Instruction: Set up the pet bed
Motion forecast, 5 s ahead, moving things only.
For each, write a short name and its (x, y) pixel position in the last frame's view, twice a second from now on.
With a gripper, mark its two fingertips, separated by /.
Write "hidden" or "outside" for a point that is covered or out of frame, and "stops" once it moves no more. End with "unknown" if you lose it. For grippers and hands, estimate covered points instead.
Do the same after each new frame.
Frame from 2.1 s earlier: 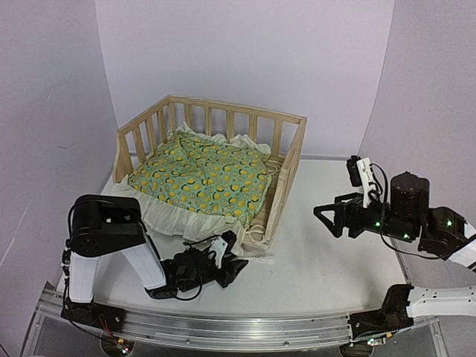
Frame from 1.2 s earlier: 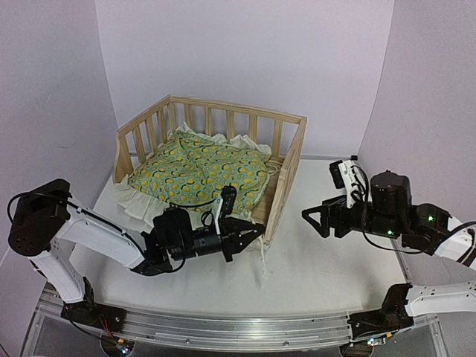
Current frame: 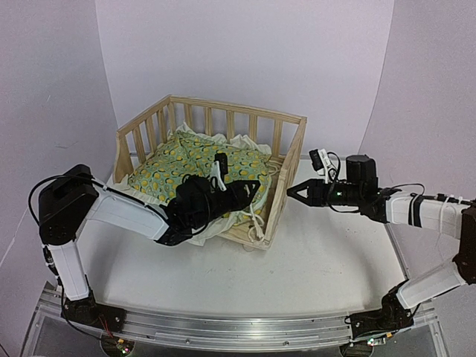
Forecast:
robot's left gripper: (251, 186)/(258, 184) (222, 208)/(234, 208) (210, 213)/(218, 232) (255, 268)/(247, 287) (255, 262)/(242, 274) (250, 257)/(248, 259) (264, 240)/(264, 240) (255, 187)/(255, 187) (273, 195)/(273, 195) (281, 196)/(281, 196) (277, 194)/(280, 198)
robot's right gripper: (288, 192)/(292, 192) (294, 189)/(298, 189) (296, 193)/(301, 193) (300, 192)/(305, 192) (307, 190)/(311, 189) (311, 188)/(315, 186) (303, 195)/(306, 194) (290, 192)/(291, 192) (285, 190)/(288, 189) (284, 198)/(288, 191) (284, 193)/(284, 193)

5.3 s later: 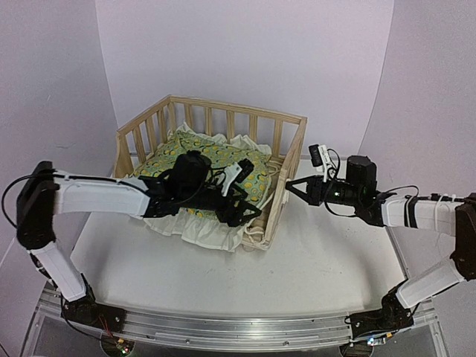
wooden pet bed frame: (213, 168) (213, 168) (213, 168) (213, 168) (213, 168) (213, 168) (213, 169) (213, 169) (213, 169) (217, 171) (227, 176)
lemon-print ruffled cushion with ties: (196, 183) (196, 183) (196, 184) (196, 185) (197, 186) (197, 187) (198, 187) (198, 187) (198, 187) (200, 190) (207, 194)
robot's left gripper: (248, 197)/(261, 214) (255, 245)/(257, 276) (265, 241)/(265, 256) (264, 246)/(264, 246) (286, 294)/(286, 295) (284, 317)/(284, 317) (272, 309)/(269, 328) (251, 229)/(255, 260) (264, 205)/(282, 220) (268, 195)/(287, 207) (275, 202)/(290, 213)
robot's right gripper: (286, 186)/(286, 185) (283, 187)/(284, 187) (285, 188)/(285, 188) (288, 197)/(288, 197) (300, 226)/(301, 226) (302, 245)/(302, 245) (291, 253)/(302, 256) (336, 153)/(353, 159) (308, 135)/(316, 130) (294, 135)/(296, 132) (310, 146)/(312, 143)

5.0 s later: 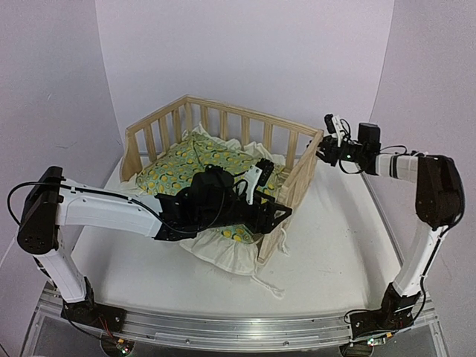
wooden pet bed frame: (224, 176) (273, 177) (284, 168) (286, 174) (283, 177) (272, 174) (264, 172) stops
lemon-print ruffled cushion with ties: (205, 194) (244, 185) (255, 176) (255, 181) (252, 184) (244, 181) (240, 178) stops
robot's left gripper: (275, 202)/(290, 213) (267, 211)/(278, 221) (239, 191)/(253, 201) (185, 213)/(200, 223) (178, 244)/(192, 248) (197, 243)/(209, 248) (202, 252)/(216, 261) (215, 263)/(230, 272) (222, 258)/(230, 262) (217, 258)/(218, 258) (204, 251)/(204, 251)
robot's right gripper: (310, 146)/(312, 143) (354, 176)/(360, 174) (350, 178)/(357, 178) (351, 186)/(358, 185) (346, 195)/(354, 194) (321, 199)/(334, 197) (335, 205)/(361, 208) (362, 173)/(383, 172) (350, 176)/(354, 166) (279, 239)/(282, 219) (216, 283)/(228, 264)

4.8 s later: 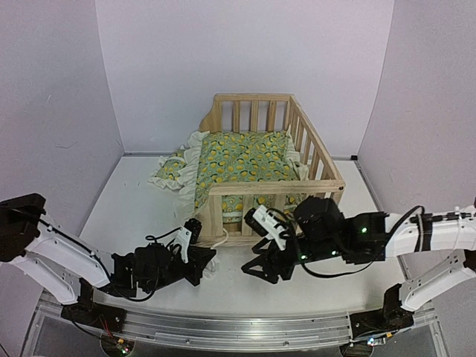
robot's left gripper: (213, 251)/(214, 252) (195, 251)/(196, 252) (189, 252)/(189, 253) (189, 255)/(189, 255) (188, 259)/(188, 259) (194, 264)/(195, 264) (195, 261)/(197, 262) (181, 239)/(197, 256) (189, 242)/(203, 258) (198, 250)/(199, 251) (190, 236)/(201, 248)
robot's right gripper: (243, 270)/(253, 252) (204, 278)/(220, 260) (193, 273)/(210, 257) (198, 269)/(207, 261) (218, 258)/(218, 258) (215, 249)/(215, 249) (213, 248)/(213, 248) (213, 248)/(213, 248) (213, 246)/(213, 246) (214, 243)/(214, 243) (213, 238)/(213, 238)

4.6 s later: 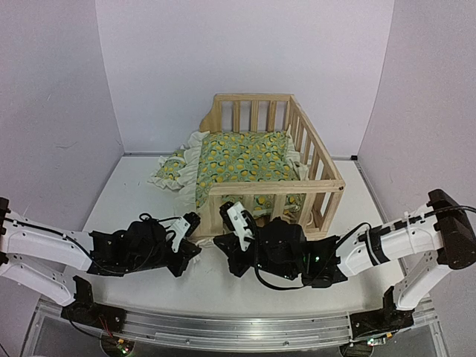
robot's left gripper: (198, 249)/(199, 250) (186, 233)/(198, 249) (197, 243)/(203, 260) (198, 236)/(203, 247) (196, 233)/(203, 249) (201, 236)/(204, 245) (203, 244)/(204, 246) (199, 244)/(200, 246) (196, 244)/(197, 245) (197, 241)/(198, 243) (200, 233)/(201, 235)
robot's right gripper: (216, 240)/(216, 240) (212, 239)/(212, 239) (211, 240)/(211, 240) (211, 239)/(211, 239) (211, 240)/(211, 240) (211, 240)/(211, 240) (214, 234)/(214, 234) (204, 227)/(204, 227) (203, 238)/(205, 233) (216, 248)/(224, 232) (208, 252)/(220, 237)

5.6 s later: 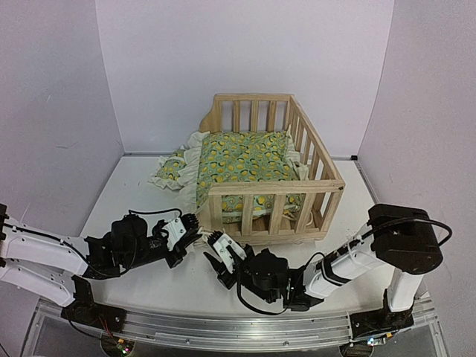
robot's left gripper: (198, 233)/(199, 234) (199, 232)/(200, 233) (199, 232)/(200, 233) (199, 233)/(200, 234) (186, 229)/(200, 246) (184, 251)/(199, 260) (200, 249)/(201, 250) (167, 232)/(168, 232) (147, 228)/(164, 228) (149, 187)/(169, 190) (190, 132)/(210, 138)
robot's right gripper: (206, 253)/(215, 243) (203, 246)/(212, 238) (203, 241)/(209, 236) (212, 242)/(212, 242) (210, 237)/(210, 237) (209, 240)/(209, 240) (210, 241)/(210, 241) (236, 250)/(236, 250) (261, 248)/(276, 237) (302, 142)/(324, 138) (309, 152)/(324, 153)

